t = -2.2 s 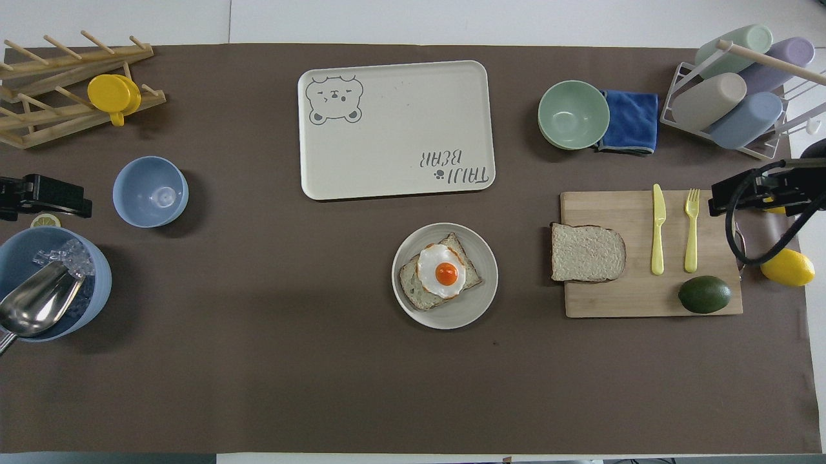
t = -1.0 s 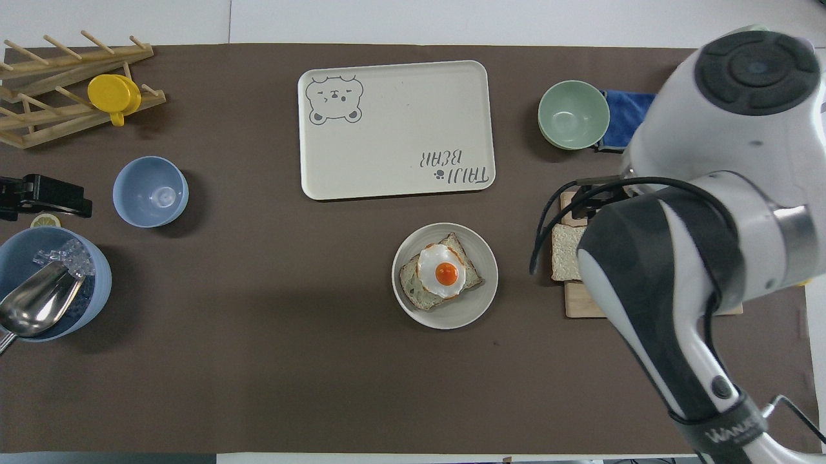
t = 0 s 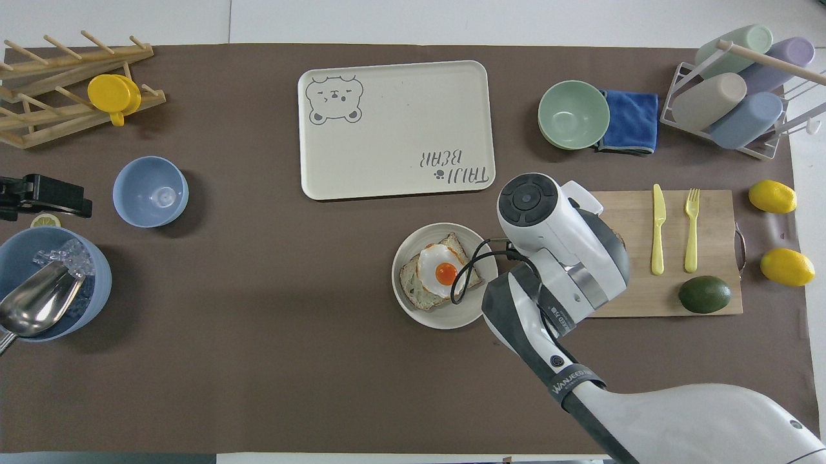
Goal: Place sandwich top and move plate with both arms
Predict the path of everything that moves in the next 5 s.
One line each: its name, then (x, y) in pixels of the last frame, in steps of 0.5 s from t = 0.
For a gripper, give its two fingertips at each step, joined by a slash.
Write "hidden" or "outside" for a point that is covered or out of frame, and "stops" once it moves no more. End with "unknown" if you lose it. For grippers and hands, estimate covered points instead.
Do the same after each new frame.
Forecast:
plain bread slice: (587, 253) (587, 253) hidden hidden hidden hidden hidden hidden (438, 272) stops
robot's left gripper: (82, 207)/(12, 211) (82, 207)/(12, 211) (82, 207)/(12, 211) (82, 207)/(12, 211) (82, 207)/(12, 211) (82, 208)/(12, 212) (85, 210)/(15, 214) (85, 217)/(16, 221) (101, 225)/(35, 230) (174, 223)/(117, 232) (287, 239)/(237, 247)
robot's right gripper: (578, 258)/(530, 257) (583, 258)/(538, 258) (581, 259)/(555, 259) (560, 254)/(553, 254) (476, 268)/(471, 269) (453, 272)/(449, 273) (450, 273)/(418, 274) (430, 267)/(388, 265) (514, 226)/(459, 225) (653, 214)/(592, 213) (758, 225)/(691, 223)

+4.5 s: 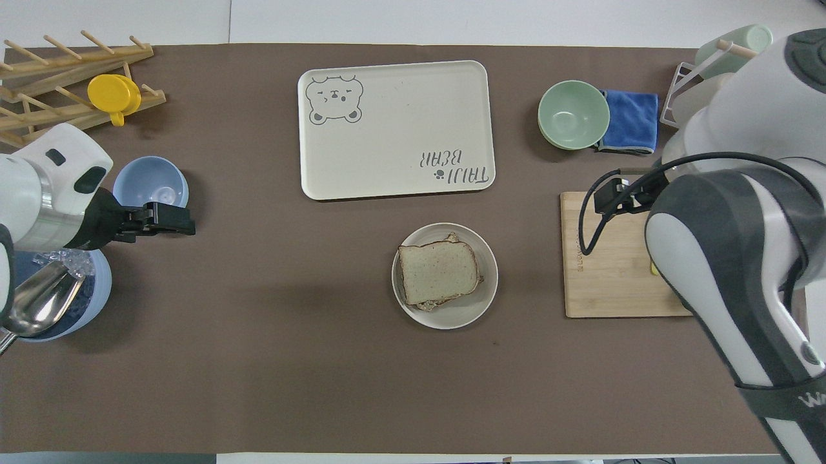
plain bread slice: (438, 272) (438, 272) (438, 272) (438, 272) (438, 272) (438, 272) (438, 272) (435, 273) (433, 273) (428, 246) (397, 183)
round white plate: (445, 276) (445, 276) (445, 276) (445, 276) (445, 276) (445, 276) (445, 276) (441, 278) (439, 278) (435, 251) (407, 189)
bread slice with fried egg: (440, 272) (440, 272) (440, 272) (440, 272) (440, 272) (440, 272) (440, 272) (437, 274) (435, 275) (431, 248) (403, 188)
robot's left gripper: (184, 224)/(128, 232) (297, 240)/(248, 247) (371, 248)/(326, 255) (387, 256)/(343, 261) (397, 265)/(354, 269) (397, 272)/(355, 275) (400, 279)/(370, 281) (397, 280)/(377, 282) (393, 280)/(392, 280) (390, 265)/(389, 265) (352, 196)/(350, 197)
robot's right gripper: (668, 216)/(606, 214) (762, 224)/(694, 222) (784, 219)/(715, 215) (796, 214)/(727, 210) (802, 202)/(732, 198) (808, 201)/(738, 197) (801, 201)/(731, 198) (801, 201)/(731, 198) (800, 201)/(730, 198) (799, 201)/(729, 198) (793, 202)/(723, 200)

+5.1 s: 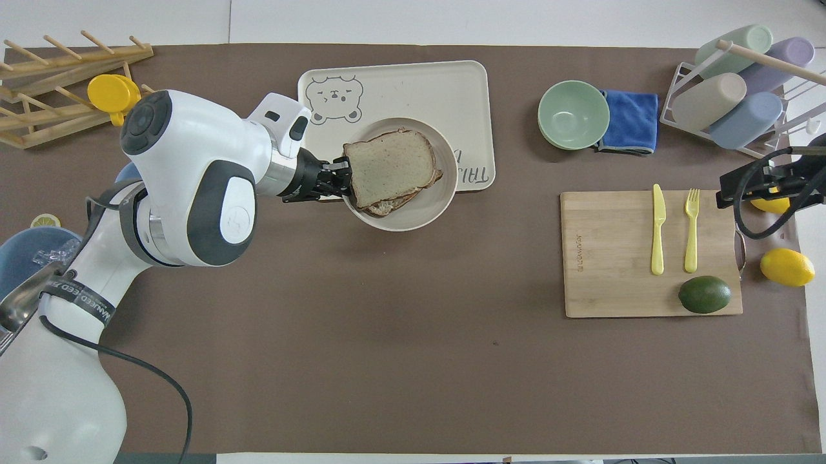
plain bread slice: (388, 168) (371, 119) (381, 119) (386, 123) stops
round white plate: (400, 174) (383, 127) (390, 126) stops
bread slice with fried egg: (395, 173) (378, 127) (386, 126) stops
robot's left gripper: (346, 185)/(344, 186) (331, 140)/(330, 141) (347, 137)/(346, 137) (351, 146)/(350, 147) (357, 140)/(334, 153) (342, 146)/(307, 161) (275, 126)/(232, 146) (196, 124)/(143, 145) (101, 171)/(34, 185) (128, 214)/(62, 219) (113, 205)/(43, 209)

